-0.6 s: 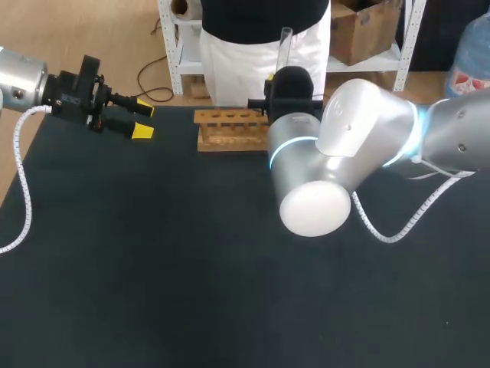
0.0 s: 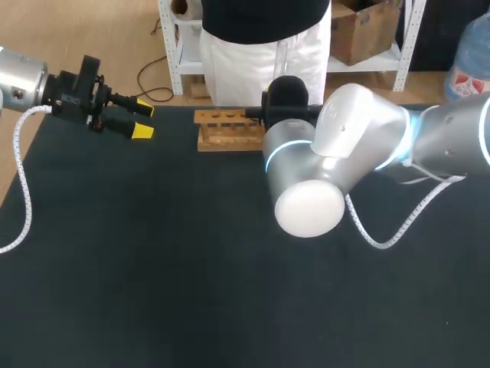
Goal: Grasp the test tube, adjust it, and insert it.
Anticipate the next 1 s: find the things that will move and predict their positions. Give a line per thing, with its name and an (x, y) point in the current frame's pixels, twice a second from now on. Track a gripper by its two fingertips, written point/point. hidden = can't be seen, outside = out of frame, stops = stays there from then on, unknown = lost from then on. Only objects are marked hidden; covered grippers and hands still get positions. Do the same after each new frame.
clear glass test tube: (276, 83) (275, 90) (273, 102)
robot's right gripper: (272, 91)/(281, 91) (270, 98)/(279, 99) (265, 102)/(281, 102)

